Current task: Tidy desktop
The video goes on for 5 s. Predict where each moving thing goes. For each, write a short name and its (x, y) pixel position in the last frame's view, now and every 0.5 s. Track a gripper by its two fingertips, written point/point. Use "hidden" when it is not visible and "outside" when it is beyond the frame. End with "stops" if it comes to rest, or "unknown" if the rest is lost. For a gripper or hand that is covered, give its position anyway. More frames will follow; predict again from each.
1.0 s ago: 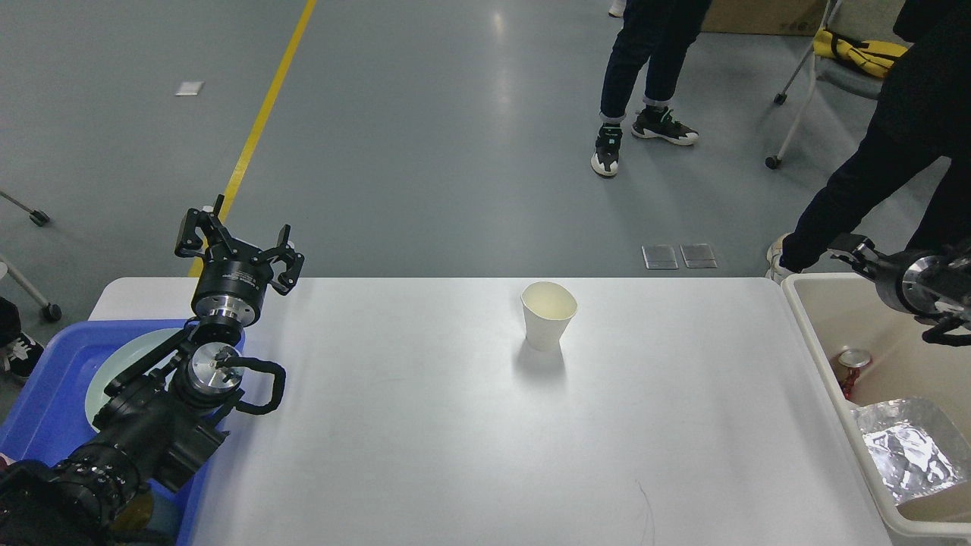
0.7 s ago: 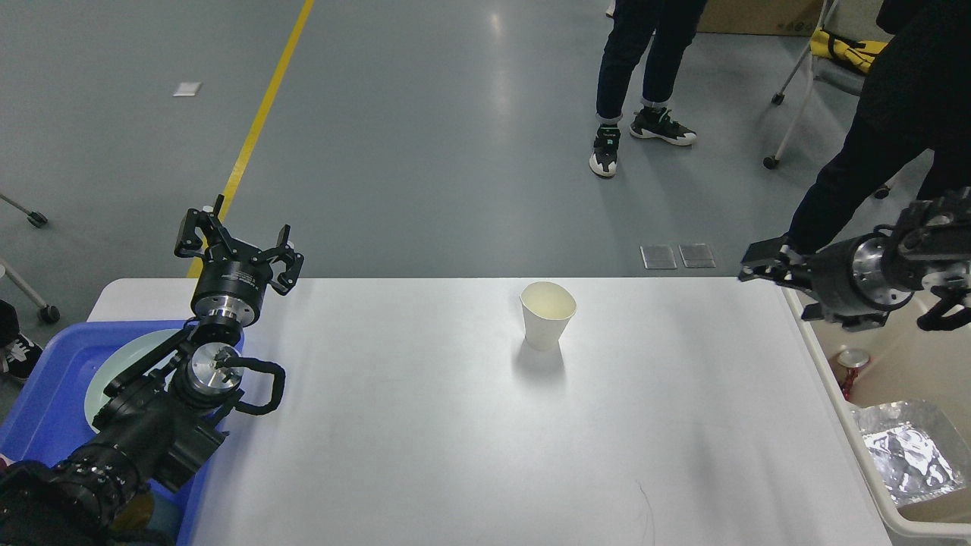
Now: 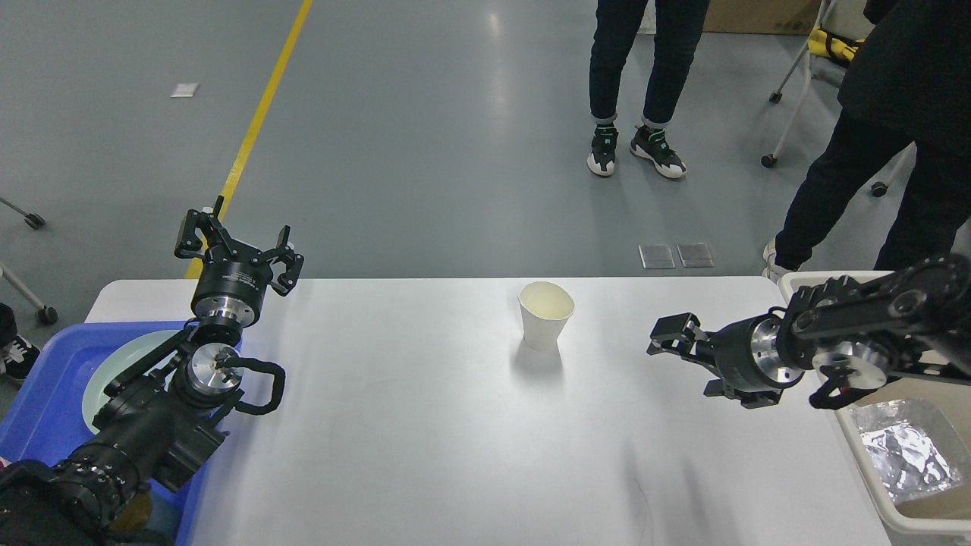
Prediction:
white paper cup: (548, 314) (548, 314) (548, 314) (545, 314) (550, 317) (581, 338) (719, 360) (836, 336) (963, 328) (922, 399) hidden
right gripper: (651, 344)/(706, 391) (594, 303)/(628, 359) (569, 296)/(595, 355) (554, 304)/(575, 357) (565, 313)/(567, 344) (604, 330)/(595, 360) (743, 339)/(738, 368) outside outside (931, 309)/(936, 428) (878, 241)/(885, 341)

